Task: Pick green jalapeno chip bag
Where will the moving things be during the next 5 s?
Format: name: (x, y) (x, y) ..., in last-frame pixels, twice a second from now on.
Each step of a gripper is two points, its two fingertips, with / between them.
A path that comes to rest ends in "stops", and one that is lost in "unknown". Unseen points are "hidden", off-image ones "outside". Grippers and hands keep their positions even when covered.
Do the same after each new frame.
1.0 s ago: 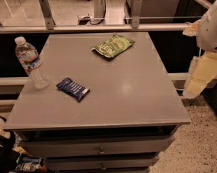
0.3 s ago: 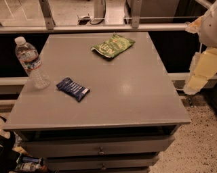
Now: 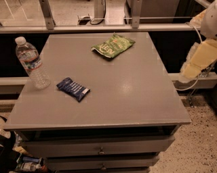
green jalapeno chip bag: (113, 46) (113, 46) (113, 46) (113, 46) (113, 46) (113, 46) (113, 46) (113, 46) (113, 46) (112, 46) (109, 47)
robot gripper with yellow fingers: (183, 81)/(182, 70) (159, 57)/(159, 51) (139, 47)/(141, 42) (137, 48)/(138, 42) (130, 52)/(129, 46) (120, 57)/(121, 50) (115, 57)/(116, 50) (110, 57)/(112, 49) (106, 59)/(108, 49) (104, 59)/(106, 49) (104, 59)/(106, 50)

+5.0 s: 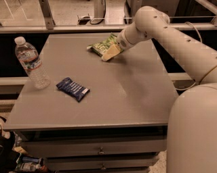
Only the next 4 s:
green jalapeno chip bag: (109, 47) (105, 48) (104, 48) (103, 48) (103, 48) (103, 48) (103, 47) (105, 38) (103, 24)
robot gripper with yellow fingers: (104, 59)/(106, 50) (104, 59)/(106, 51) (104, 58)/(105, 52) (104, 57)/(105, 52) (104, 56)/(105, 53) (104, 56)/(105, 53) (104, 55)/(105, 53) (108, 43)/(108, 41) (107, 29)/(108, 26)

